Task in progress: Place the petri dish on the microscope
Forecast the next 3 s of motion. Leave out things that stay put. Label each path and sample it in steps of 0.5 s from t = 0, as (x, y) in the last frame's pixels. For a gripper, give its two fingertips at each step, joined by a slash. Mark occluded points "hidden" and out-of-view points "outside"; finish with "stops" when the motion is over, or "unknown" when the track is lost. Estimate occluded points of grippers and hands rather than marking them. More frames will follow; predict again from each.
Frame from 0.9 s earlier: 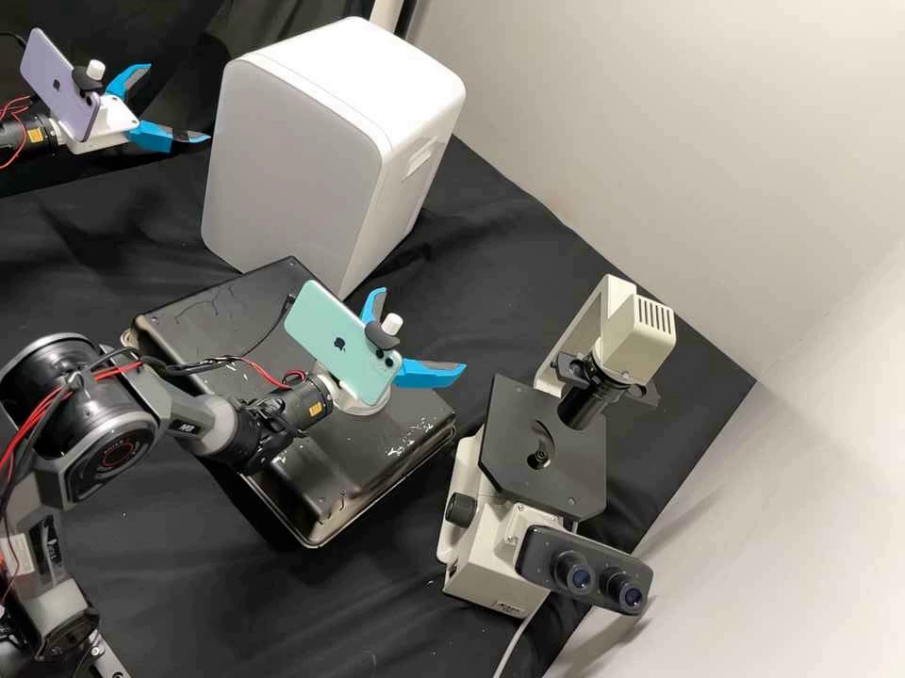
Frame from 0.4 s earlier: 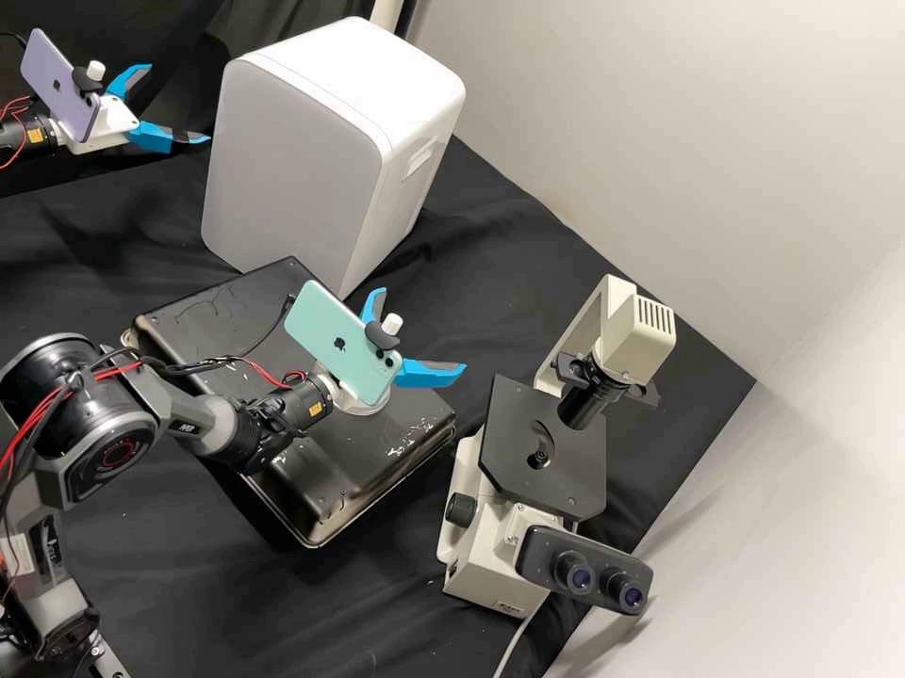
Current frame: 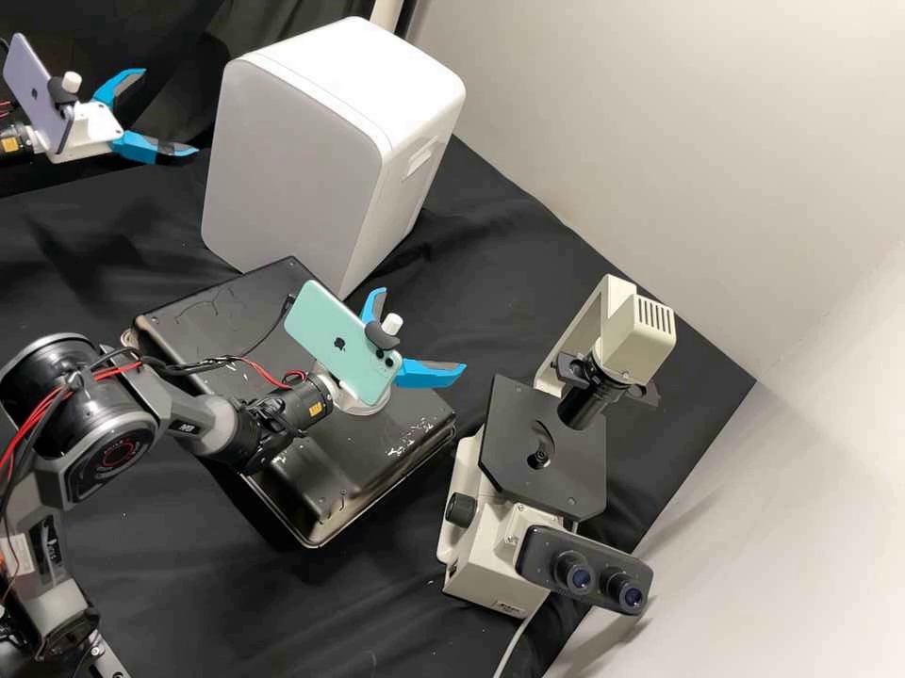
left gripper: (146, 71)/(198, 150) (144, 108)/(174, 201) (141, 131)/(157, 227) (138, 154)/(139, 253) (137, 172)/(130, 269) stops
right gripper: (385, 288)/(465, 367) (385, 288)/(465, 367) (385, 288)/(465, 367) (385, 288)/(465, 367) (385, 288)/(465, 367) (385, 288)/(465, 367) (360, 303)/(443, 381)

